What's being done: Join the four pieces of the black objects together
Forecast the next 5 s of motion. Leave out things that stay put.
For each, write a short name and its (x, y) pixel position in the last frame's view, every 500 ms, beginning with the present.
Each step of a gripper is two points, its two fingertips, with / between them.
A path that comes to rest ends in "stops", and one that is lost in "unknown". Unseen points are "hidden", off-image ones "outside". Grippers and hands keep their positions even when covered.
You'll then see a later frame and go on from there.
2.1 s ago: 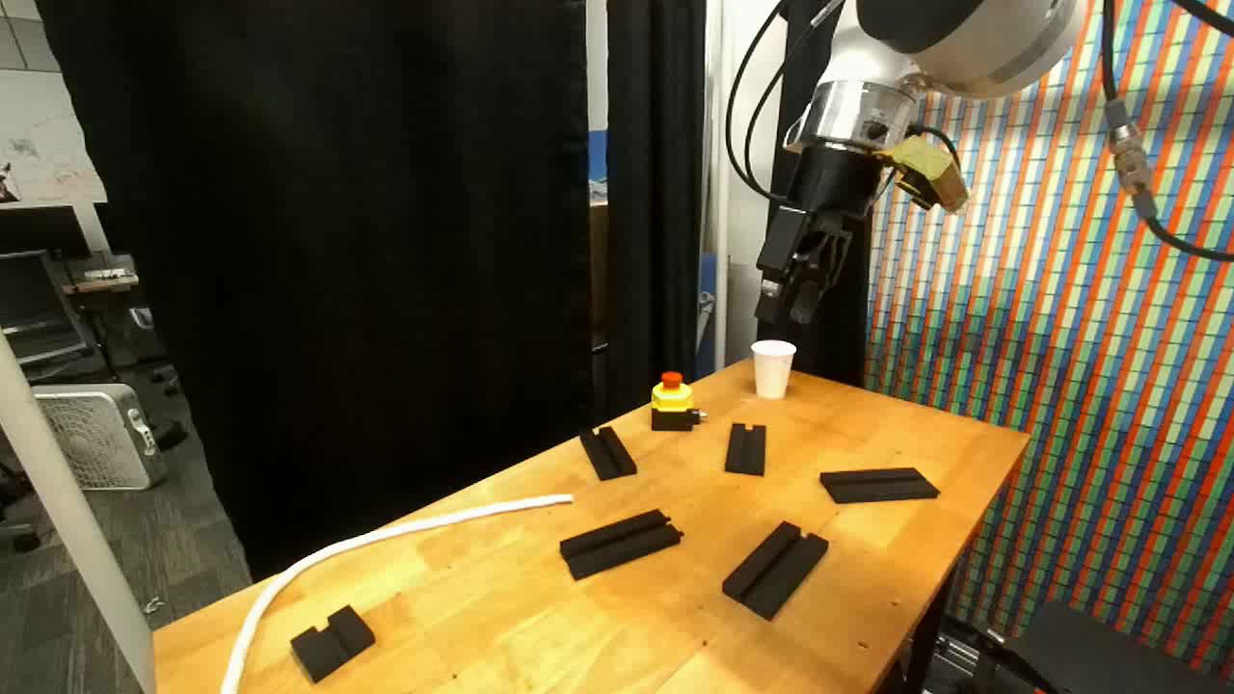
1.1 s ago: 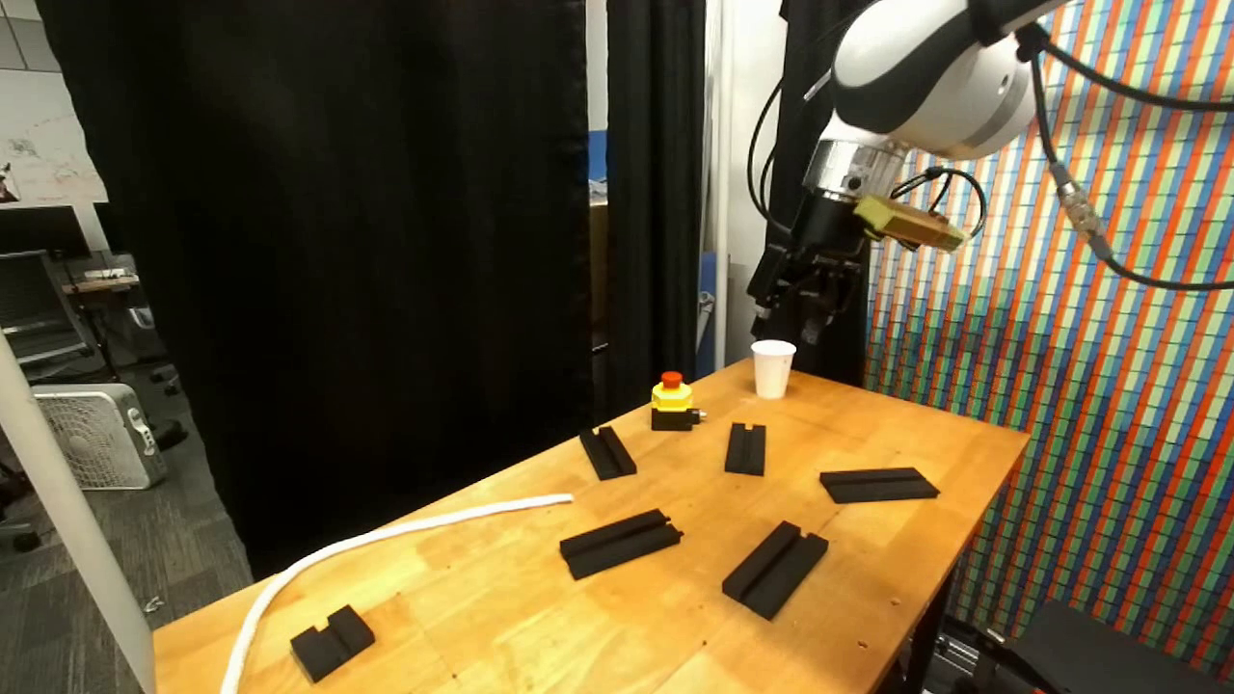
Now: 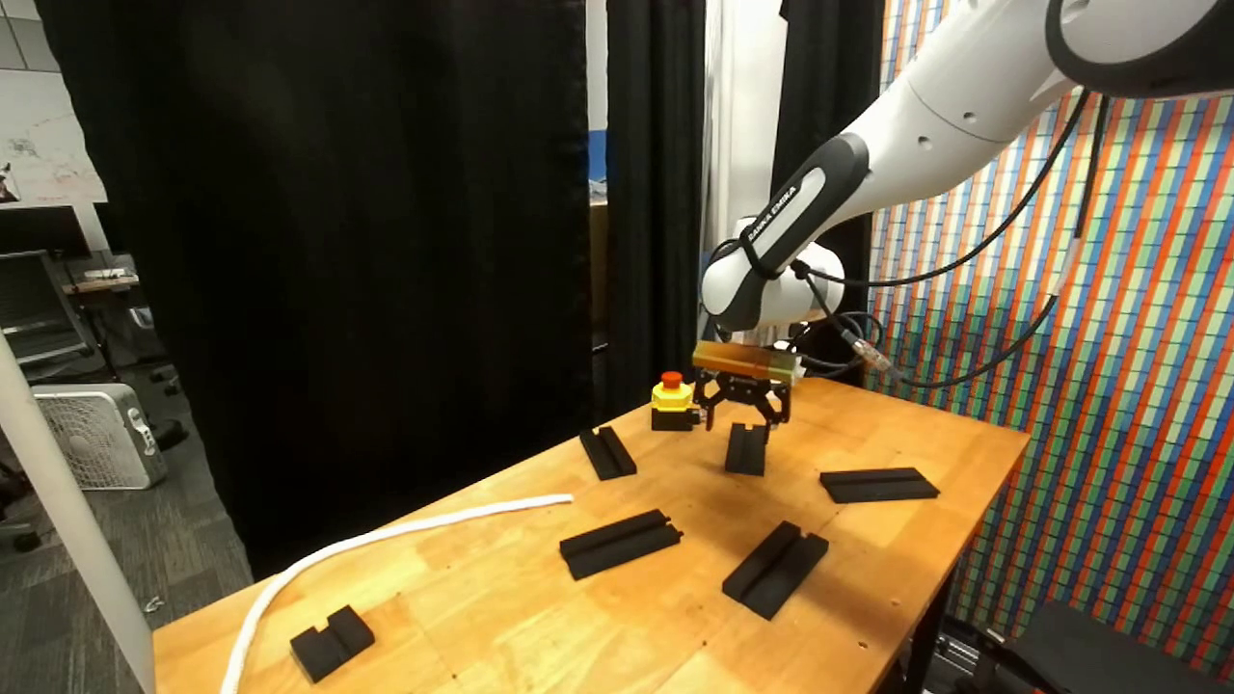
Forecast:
black grooved track piece: (746, 449) (746, 449) (746, 449) (743, 449) (740, 449) (738, 449) (723, 468) (714, 481) (668, 517) (638, 569) (623, 619)
gripper: (766, 440)/(713, 429) (766, 464)/(718, 450) (770, 454)/(720, 446) (774, 455)/(723, 450) (765, 459)/(716, 455) (759, 462)/(721, 458) (742, 482)/(704, 476) (736, 499)/(696, 487) (691, 532)/(646, 516) (657, 597)/(611, 570) (631, 651)/(589, 613)

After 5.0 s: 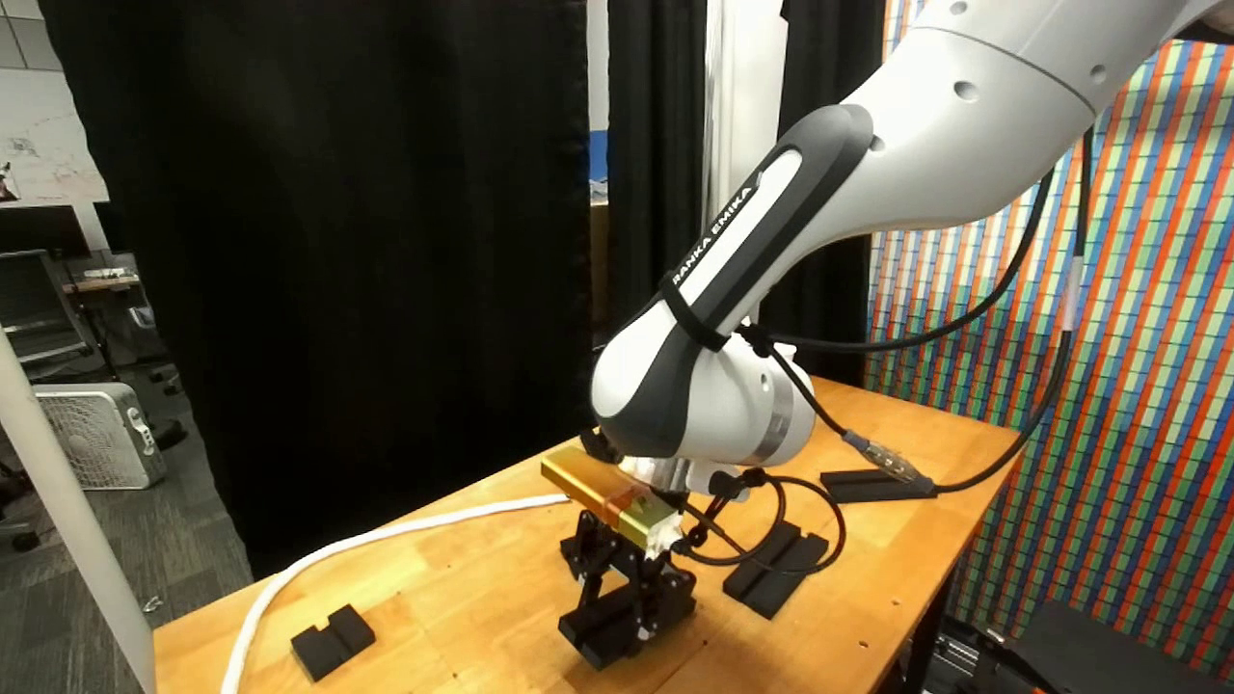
black grooved track piece: (623, 619) (643, 630) stops
black grooved track piece: (775, 569) (775, 569) (775, 569) (775, 569) (775, 569) (775, 569) (771, 568) (765, 567) (758, 565) (741, 559) (732, 556)
gripper: (631, 651)/(589, 613) (649, 663)/(610, 622) (670, 652)/(617, 602) (717, 616)/(661, 569) (789, 595)/(723, 552) (834, 561)/(764, 531) (824, 556)/(756, 530) (814, 574)/(748, 544) (791, 576)/(743, 550) (772, 571)/(727, 544) (759, 566)/(716, 538)

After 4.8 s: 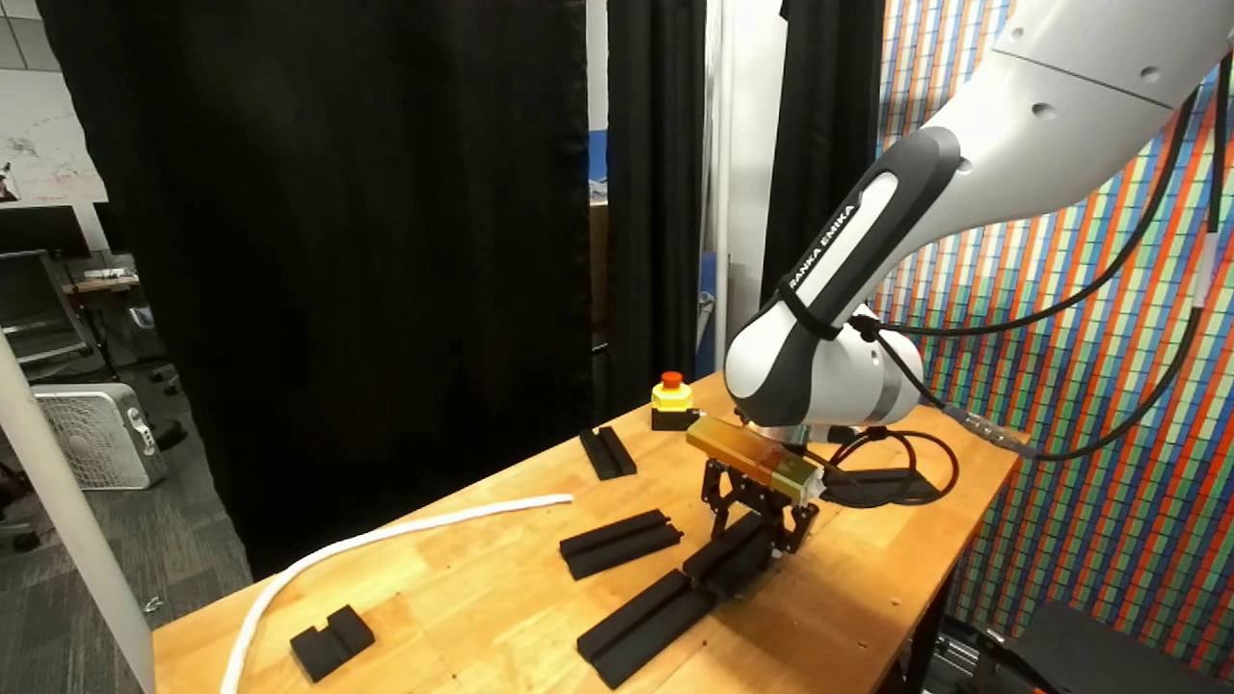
black grooved track piece: (646, 628) (646, 628) (645, 628) (645, 628) (648, 627) (647, 627) (646, 627) (644, 628) (640, 630) (626, 635) (611, 640)
black grooved track piece: (735, 555) (727, 557) (726, 559) (728, 556) (733, 551) (731, 552) (730, 553) (727, 554) (723, 557) (712, 562) (702, 566)
gripper: (764, 566)/(720, 539) (756, 567)/(713, 539) (756, 570)/(714, 542) (757, 570)/(715, 542) (765, 564)/(723, 537) (761, 558)/(720, 532) (761, 564)/(719, 539) (756, 564)/(715, 538) (754, 567)/(712, 542) (750, 569)/(707, 545) (730, 579)/(690, 552)

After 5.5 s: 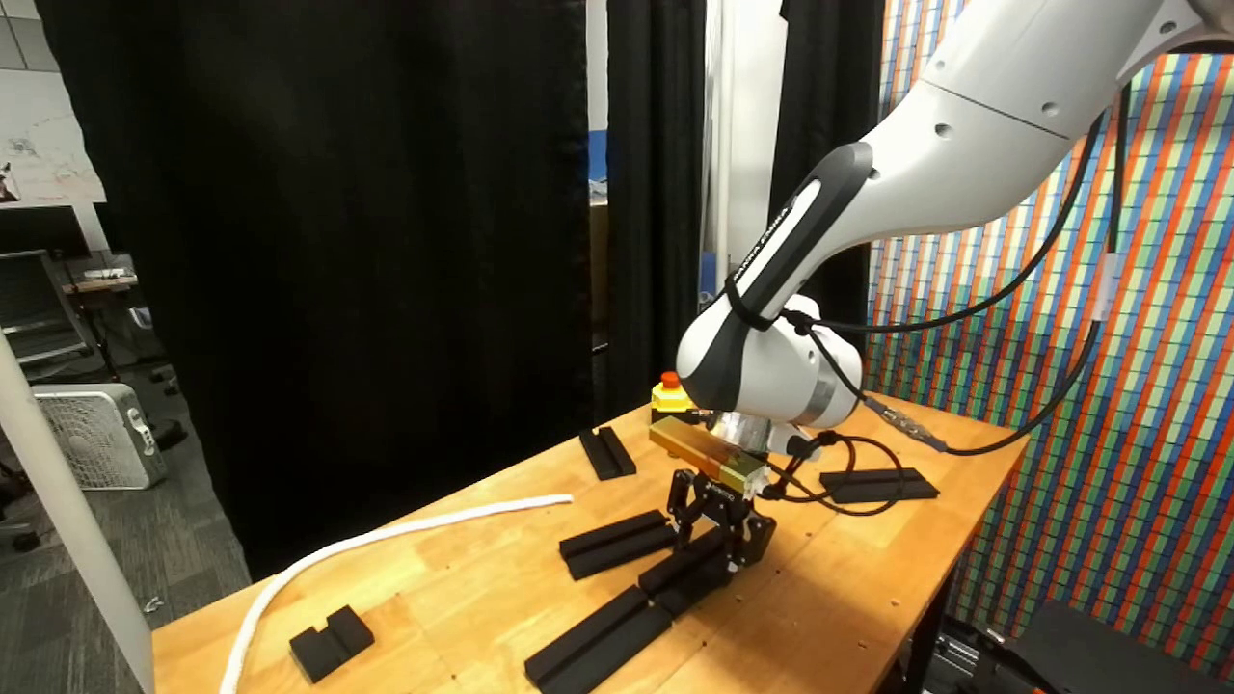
black grooved track piece: (598, 644) (596, 644) (594, 646) (584, 652) (573, 658) (566, 660) (563, 666) (560, 673) stops
black grooved track piece: (692, 571) (690, 572) (689, 574) (684, 582) (678, 591) (675, 597) (673, 606) (673, 615) stops
gripper: (722, 583)/(683, 555) (721, 586)/(681, 557) (720, 587)/(679, 559) (714, 598)/(673, 568) (709, 606)/(670, 575) (705, 615)/(668, 582) (705, 623)/(668, 589) (704, 633)/(669, 596) (706, 642)/(669, 604) stops

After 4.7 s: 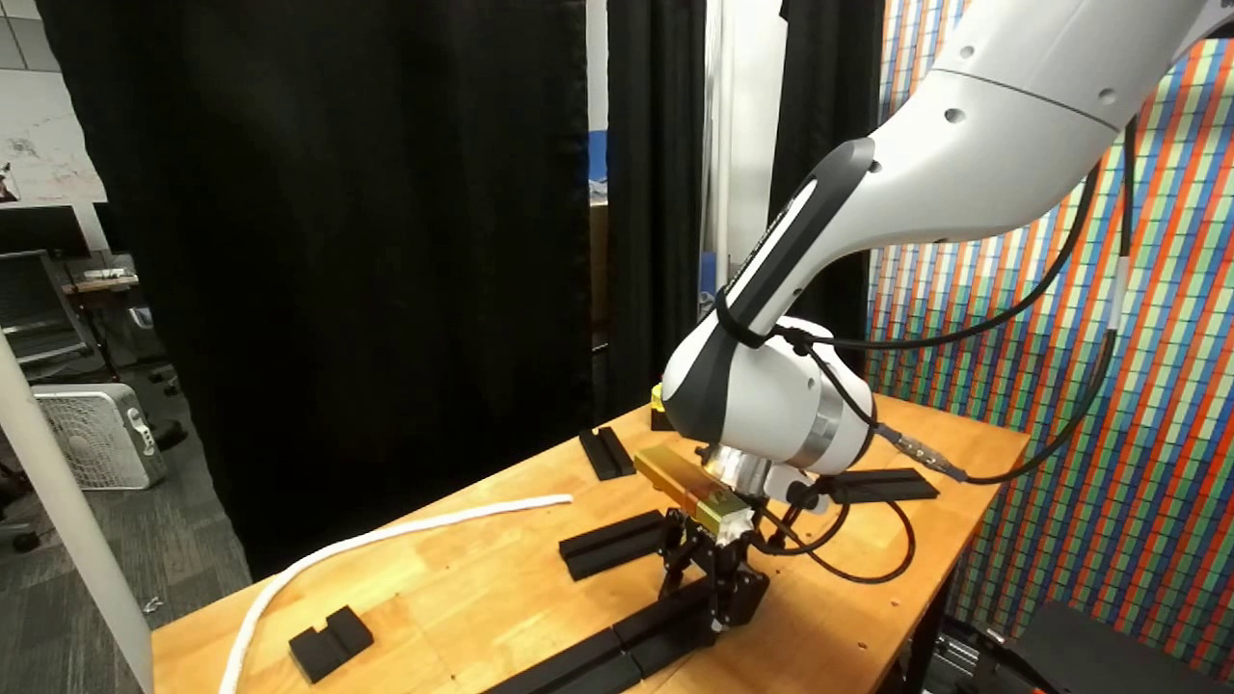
black grooved track piece: (557, 679) (557, 679) (556, 682) (553, 685) (548, 688) stops
black grooved track piece: (673, 623) (673, 623) (671, 626) (667, 629) (660, 632) (655, 634) (652, 634) (647, 633) (644, 635) (649, 637) (662, 638)
gripper: (705, 643)/(669, 604) (704, 644)/(668, 604) (704, 645)/(665, 605) (696, 646)/(658, 608) (685, 648)/(647, 609) (683, 648)/(644, 610) (680, 649)/(641, 611) (676, 648)/(639, 611) (673, 666)/(624, 617) (675, 668)/(624, 620) (718, 641)/(658, 598)

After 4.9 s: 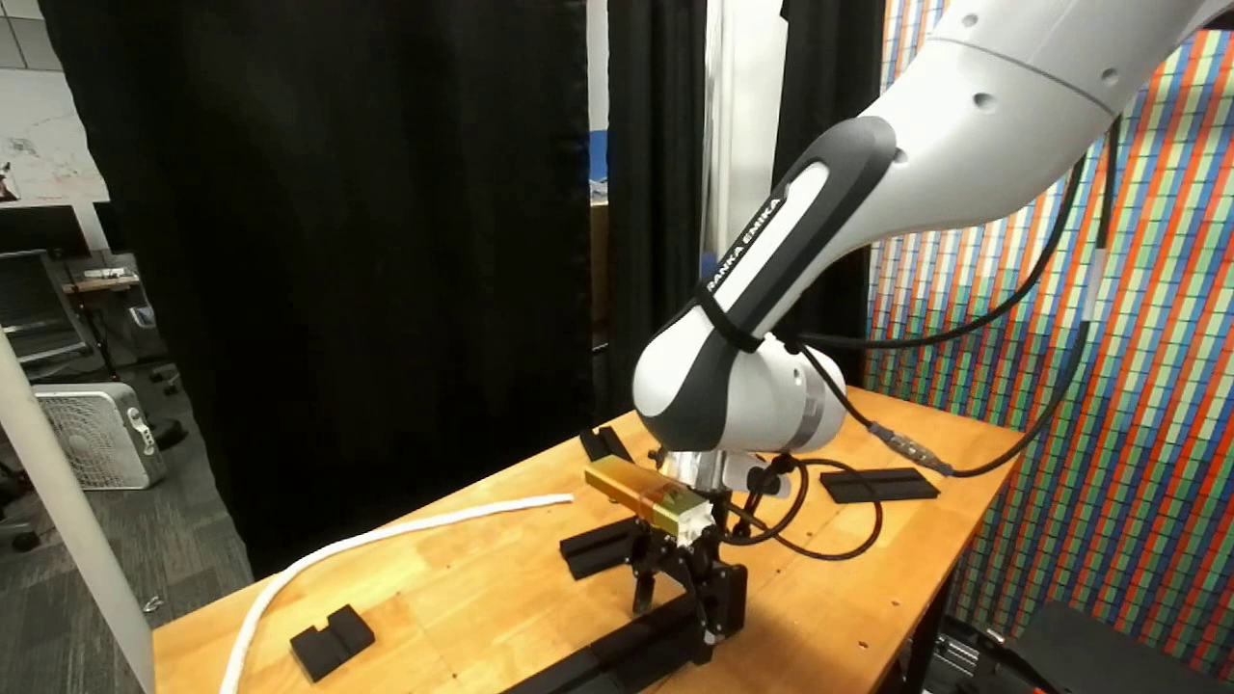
black grooved track piece: (619, 544) (619, 544) (619, 544) (619, 544) (618, 544) (617, 544) (614, 541) (634, 539) (697, 537) (737, 546) (765, 553)
gripper: (701, 660)/(644, 614) (745, 528)/(686, 499) (707, 489)/(659, 463) (655, 527)/(613, 494) (639, 549)/(601, 513) (642, 555)/(605, 519) (635, 553)/(608, 526) (652, 553)/(624, 526) (724, 549)/(692, 521) (780, 553)/(745, 524) (799, 570)/(760, 539)

